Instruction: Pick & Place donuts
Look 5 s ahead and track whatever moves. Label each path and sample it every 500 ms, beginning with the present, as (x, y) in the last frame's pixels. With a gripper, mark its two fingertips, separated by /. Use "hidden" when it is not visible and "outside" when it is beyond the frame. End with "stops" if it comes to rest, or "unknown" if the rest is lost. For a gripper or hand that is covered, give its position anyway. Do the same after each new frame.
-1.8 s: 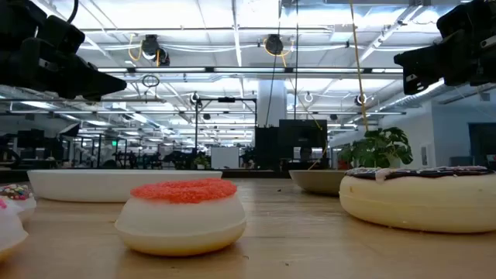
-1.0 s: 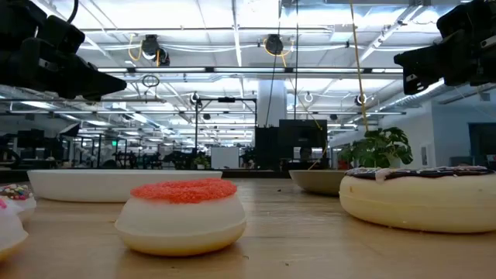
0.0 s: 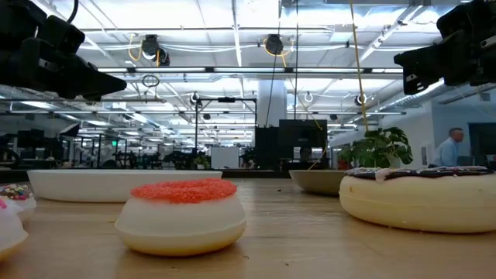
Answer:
robot's left gripper: (128, 85)/(127, 84) (128, 85)/(127, 84) (128, 85)/(127, 84) (128, 85)/(127, 84) (128, 85)/(127, 84) (128, 85)/(127, 84) (128, 85)/(127, 84) (129, 83)/(127, 81) (130, 34)/(129, 30) outside outside
robot's right gripper: (400, 78)/(400, 78) (400, 78)/(400, 78) (400, 78)/(400, 78) (400, 78)/(400, 78) (400, 78)/(400, 78) (400, 78)/(400, 78) (399, 69)/(399, 69) (399, 60)/(399, 60) (399, 70)/(399, 70) (400, 73)/(400, 73) (400, 75)/(400, 75)

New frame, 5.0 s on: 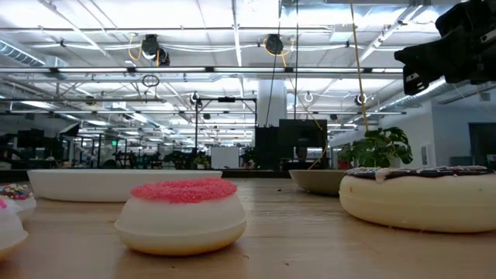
blue frosted donut: hidden hidden hidden hidden hidden hidden hidden hidden hidden (181, 67) (176, 116)
robot's left gripper: outside (229, 40)/(208, 2) (73, 76)/outside outside outside outside outside outside outside (182, 16)/(181, 15) (165, 136)/(165, 136)

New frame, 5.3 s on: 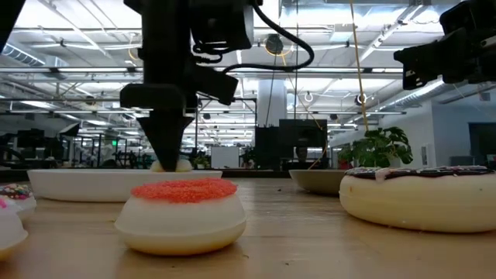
blue frosted donut: (171, 166) (170, 170) (184, 158) (174, 157) (171, 158) (170, 158) (172, 156) (173, 150) (176, 137) (180, 131) (193, 148)
robot's left gripper: (166, 170)/(165, 171) (170, 174)/(166, 177) (178, 161)/(167, 169) (174, 161)/(165, 166) (164, 164)/(163, 164) (169, 161)/(161, 165) (175, 159)/(162, 166) (164, 152)/(147, 160) (164, 118)/(151, 120) (179, 140)/(168, 145) (200, 150)/(193, 156)
robot's right gripper: (399, 75)/(399, 75) (399, 75)/(399, 75) (399, 75)/(399, 75) (399, 75)/(399, 75) (399, 75)/(399, 75) (399, 75)/(399, 75) (380, 76)/(380, 76) (328, 92)/(328, 92) (243, 92)/(243, 92) (208, 111)/(208, 111) (207, 114)/(207, 114)

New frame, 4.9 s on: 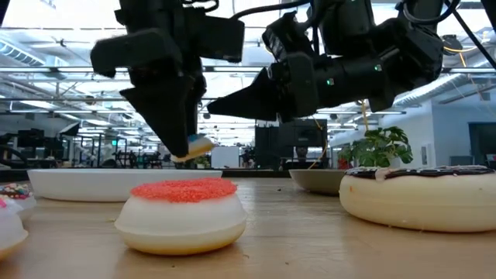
blue frosted donut: (191, 148) (201, 147) (194, 162) (187, 177) stops
robot's left gripper: (196, 150)/(188, 156) (207, 150)/(202, 155) (204, 152)/(199, 155) (197, 120)/(192, 117) (113, 15)/outside outside outside outside (19, 60)/outside outside outside
robot's right gripper: (207, 114)/(207, 114) (210, 128)/(210, 128) (193, 153)/(193, 153) (211, 121)/(211, 121) outside (382, 23)/(382, 23) (389, 38)/(389, 38) (412, 36)/(412, 36) stops

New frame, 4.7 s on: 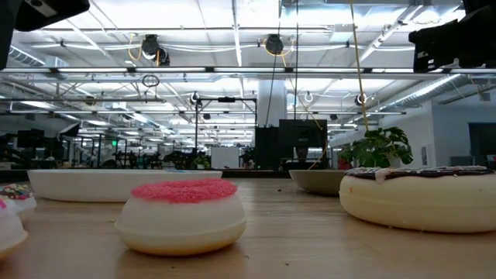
donut with multicolored sprinkles: (7, 205) (5, 205) (3, 205) (1, 205) (60, 147) (120, 89) (125, 158) (125, 178) stops
robot's left gripper: outside outside outside outside outside (112, 70)/(111, 70) (129, 164)/(128, 164) (131, 169)/(119, 173) (184, 90)/(176, 79) (198, 4)/(198, 0) (162, 31)/(162, 30)

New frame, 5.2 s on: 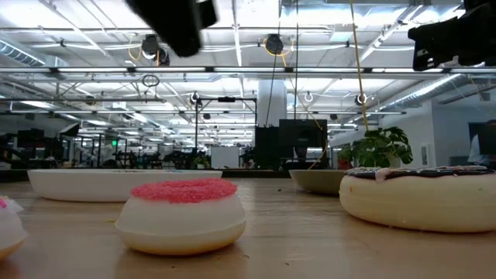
red sugar-topped donut: (181, 217) (181, 217) (178, 216) (176, 215) (173, 214) (147, 91) (114, 53) (89, 110) (87, 143) (84, 175) (82, 180)
robot's left gripper: (189, 47)/(188, 45) (266, 79)/(253, 65) (222, 161)/(190, 167) (214, 196)/(183, 211) (164, 223)/(160, 224) (152, 47)/(150, 46) (120, 62)/(119, 62) (87, 113)/(86, 113) (100, 149)/(98, 148) (92, 173)/(84, 174) (128, 130)/(111, 119)

